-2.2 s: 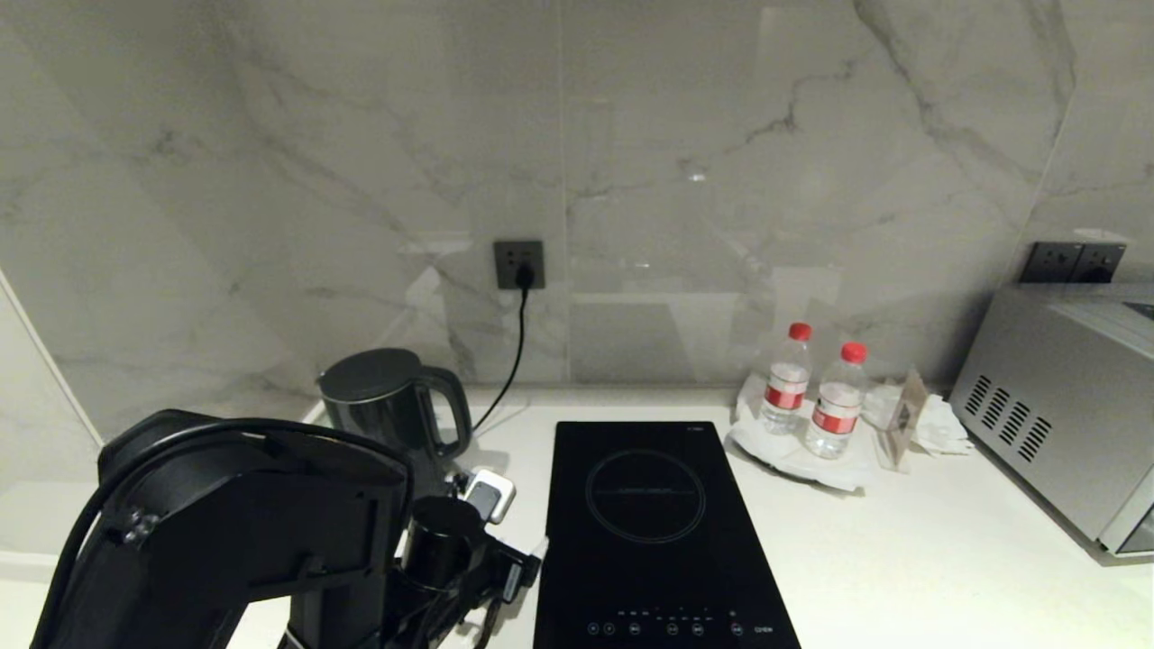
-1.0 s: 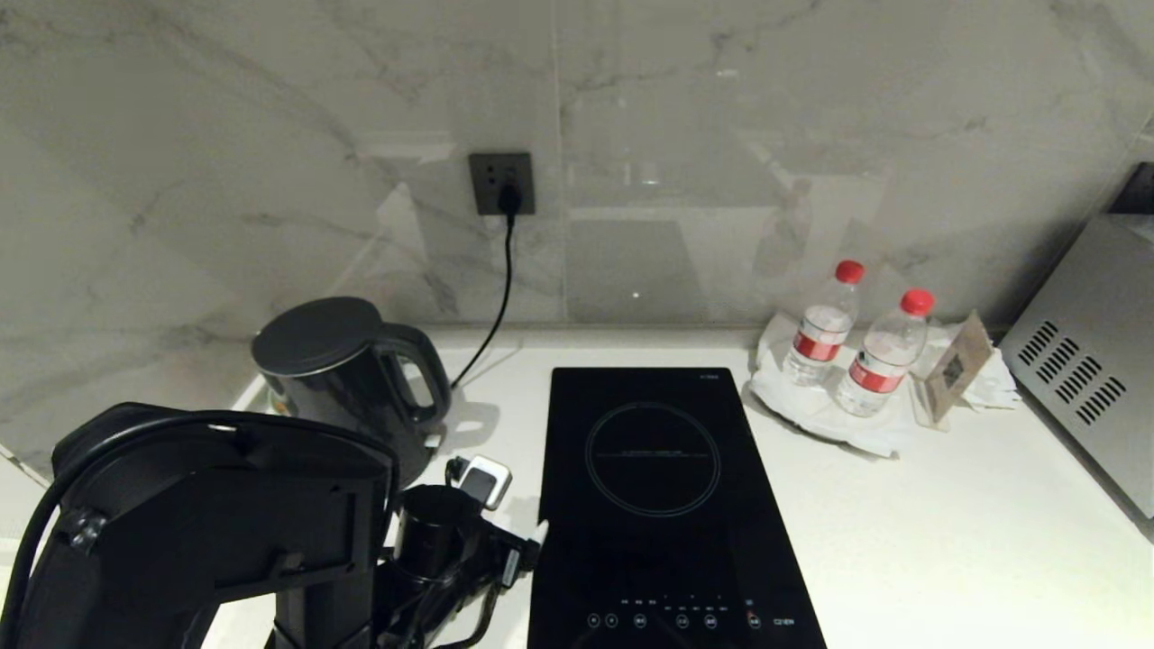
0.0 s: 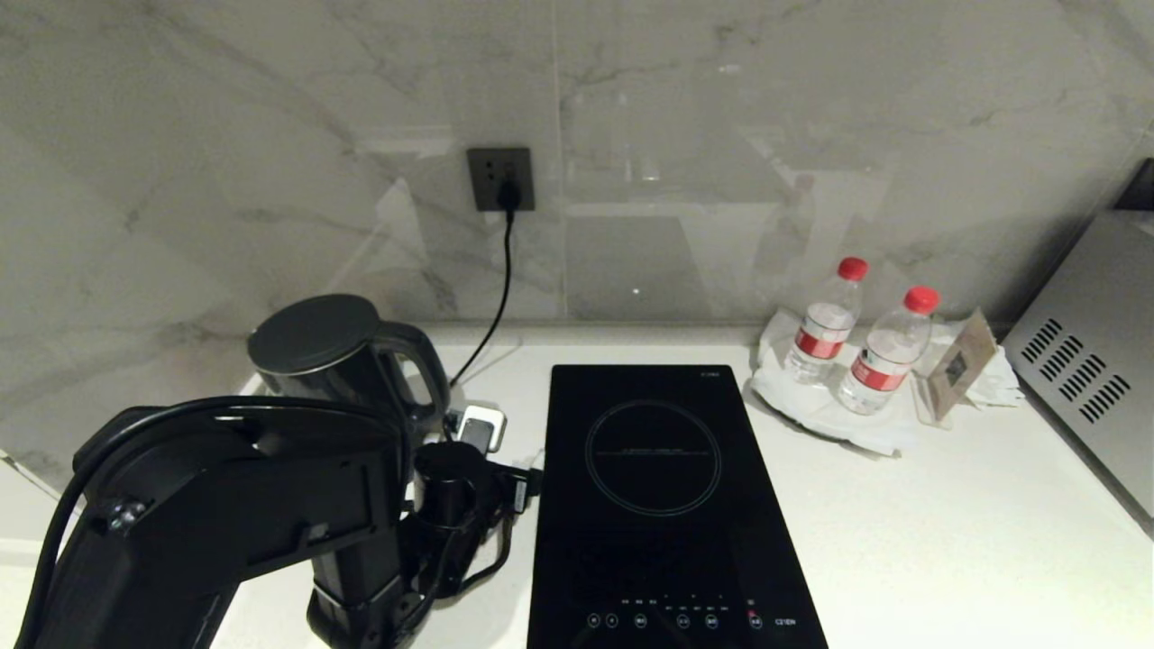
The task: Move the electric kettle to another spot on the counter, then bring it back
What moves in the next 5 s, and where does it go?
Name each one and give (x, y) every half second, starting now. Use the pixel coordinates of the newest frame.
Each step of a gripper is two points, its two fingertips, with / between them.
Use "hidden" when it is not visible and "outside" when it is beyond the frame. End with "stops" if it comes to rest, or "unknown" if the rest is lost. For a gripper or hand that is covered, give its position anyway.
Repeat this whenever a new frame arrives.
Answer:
robot's left gripper: (466, 434)/(541, 447) (449, 433)/(522, 444) (444, 430)/(518, 438) (442, 433)/(515, 441) (439, 436)/(512, 443) (447, 432)/(521, 440) (437, 430)/(511, 436) (437, 438)/(510, 445) (439, 434)/(513, 440) (433, 440)/(509, 447) (440, 457)/(514, 468)

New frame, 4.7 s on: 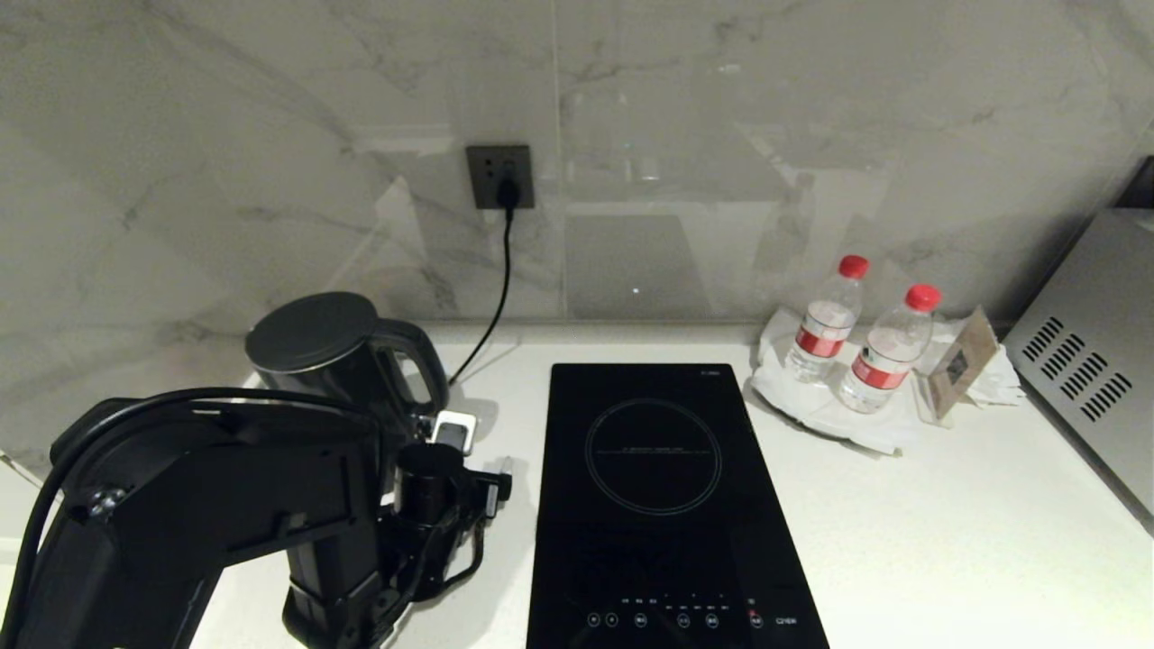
robot's left gripper: (433, 447)/(508, 456) (444, 456)/(517, 467) (443, 449)/(515, 457) (443, 444)/(515, 451) (440, 443)/(513, 450) (437, 442)/(510, 449) (438, 453)/(516, 461) (414, 433)/(498, 434) (416, 394)/(502, 392) (412, 363)/(496, 357) (415, 338)/(497, 329)

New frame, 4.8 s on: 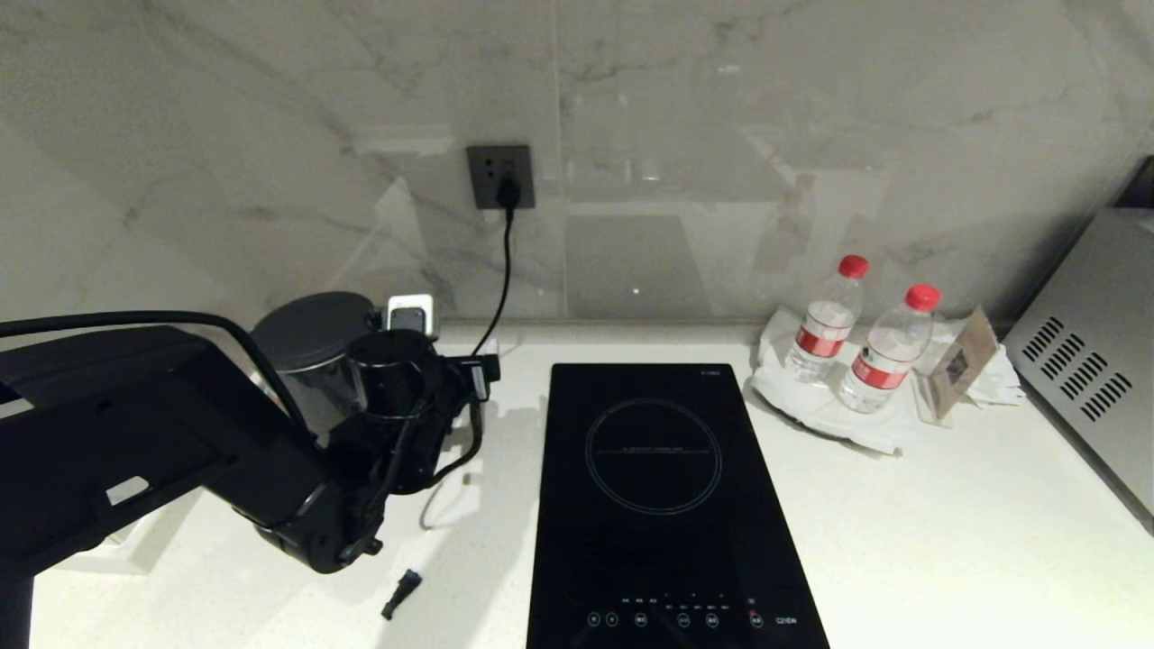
black electric kettle: (350, 388) (350, 388) (350, 388) (350, 388) (353, 384) (351, 379) (338, 364) (327, 361) (298, 386) (289, 408) (290, 411)
robot's left gripper: (411, 345)/(494, 337) (414, 336)/(495, 327) (407, 336)/(488, 326) (405, 332)/(476, 322) (432, 330)/(450, 327) (425, 319)/(444, 316) (414, 293)/(433, 290) (411, 286)/(431, 283) (391, 310)/(413, 309) (381, 326)/(404, 326) (376, 322)/(400, 321)

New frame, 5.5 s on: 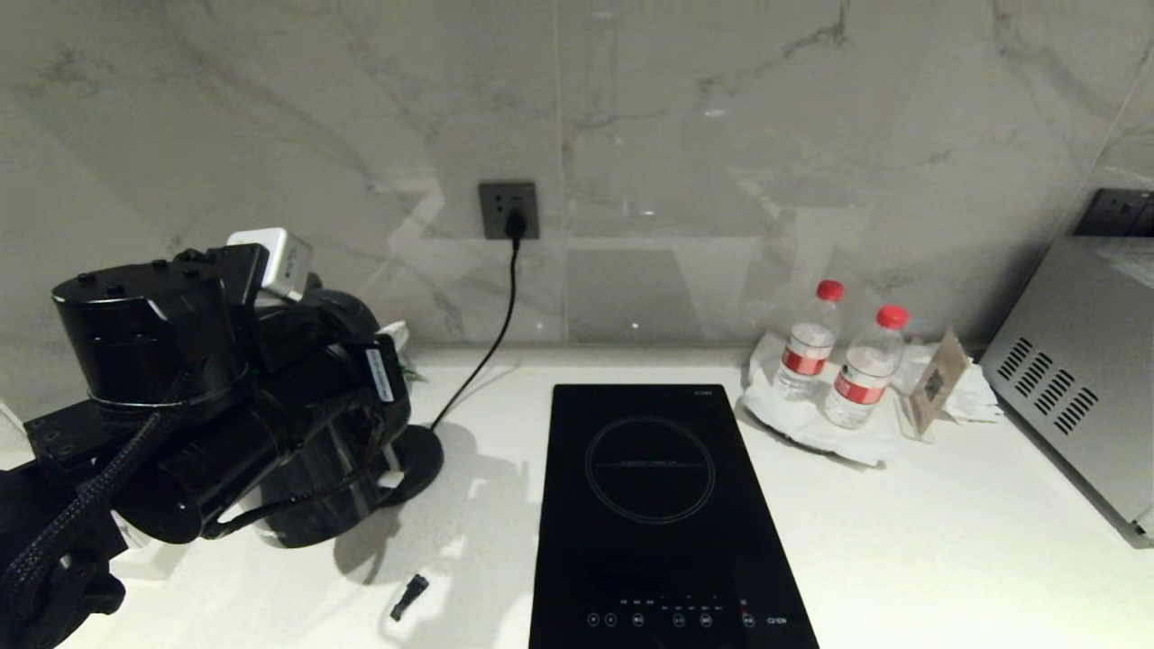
black electric kettle: (288, 415) (282, 432) (274, 445) (268, 446) (262, 445) (258, 433) (260, 434) (253, 443) (238, 456) (218, 463) (197, 471)
robot's left gripper: (376, 322)/(399, 321) (372, 337)/(396, 336) (366, 350)/(390, 349) (355, 347)/(379, 345) (351, 344)/(375, 342) (348, 340)/(372, 338) (344, 338)/(369, 336) (343, 339)/(367, 337) (340, 342)/(364, 340) (319, 360)/(343, 358) (269, 357)/(292, 352)

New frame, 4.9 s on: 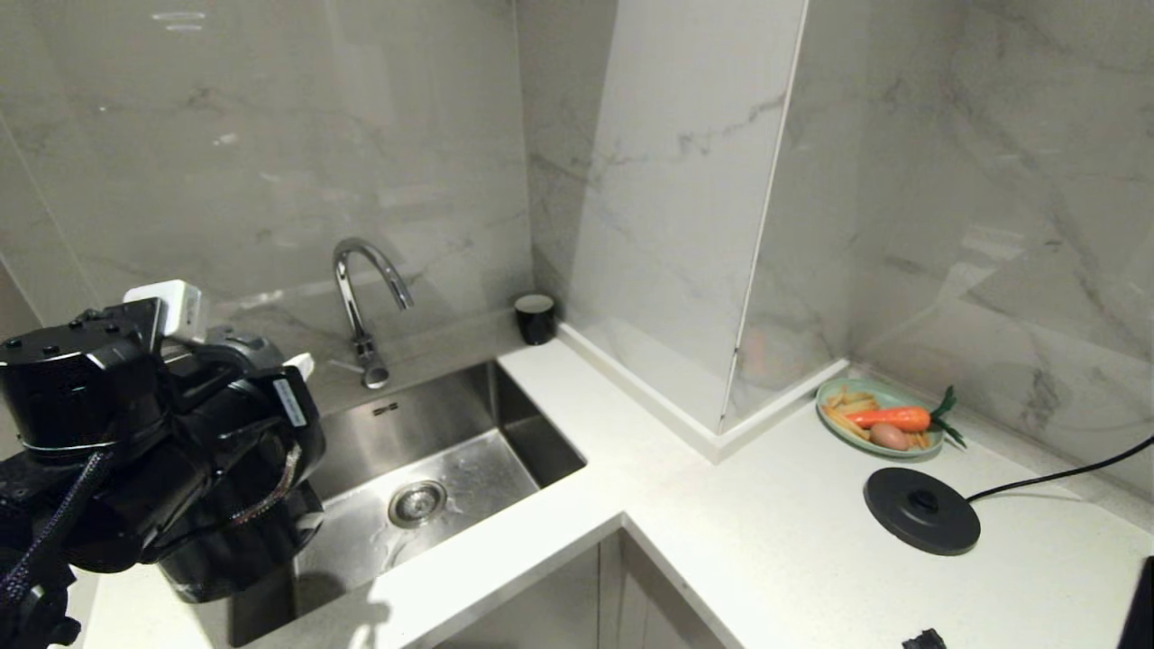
black electric kettle: (200, 469) (178, 489) (155, 509) (135, 526) (124, 534) stops
robot's left gripper: (277, 358)/(301, 354) (227, 377)/(250, 371) (207, 404)/(228, 398) (210, 449)/(230, 443) (211, 469)/(231, 464) (195, 478)/(249, 462) (186, 529)/(264, 504) (182, 568)/(271, 538) (173, 545)/(268, 516) (213, 478)/(310, 470) (211, 392)/(312, 389)

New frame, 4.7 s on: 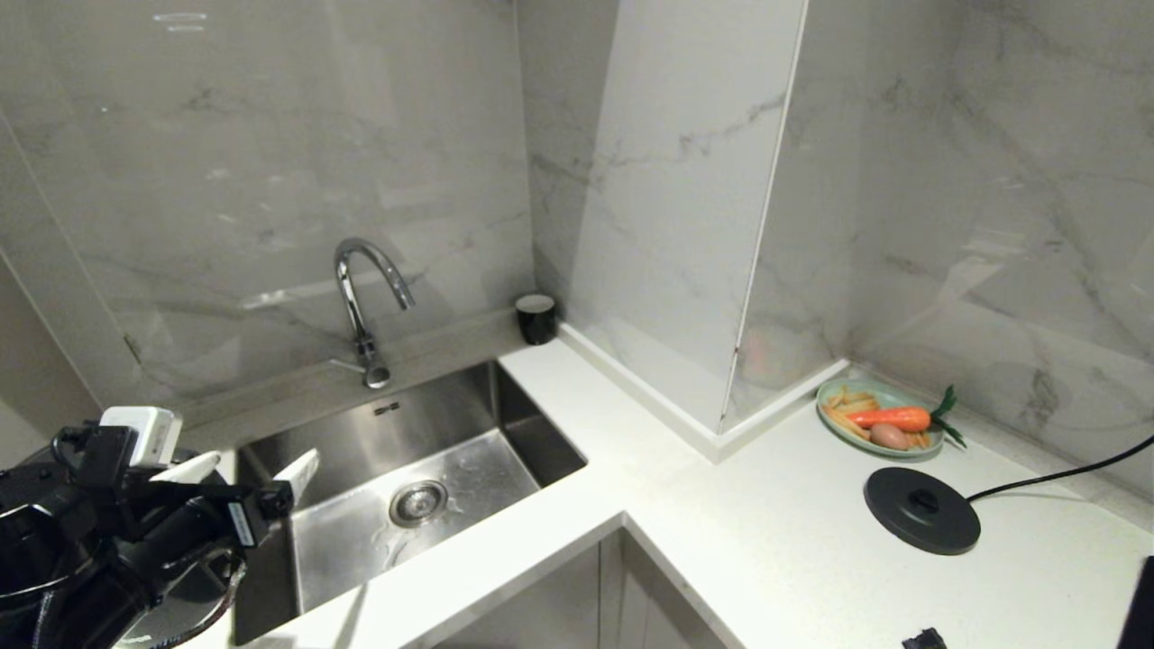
black electric kettle: (124, 535) (124, 535) (124, 535) (124, 535) (124, 535) (124, 535) (124, 535) (161, 518) (343, 455) (489, 419) (551, 411)
robot's left gripper: (213, 455)/(312, 451) (218, 367)/(321, 366) (162, 396)/(253, 396) (85, 479)/(90, 479) outside outside outside stops

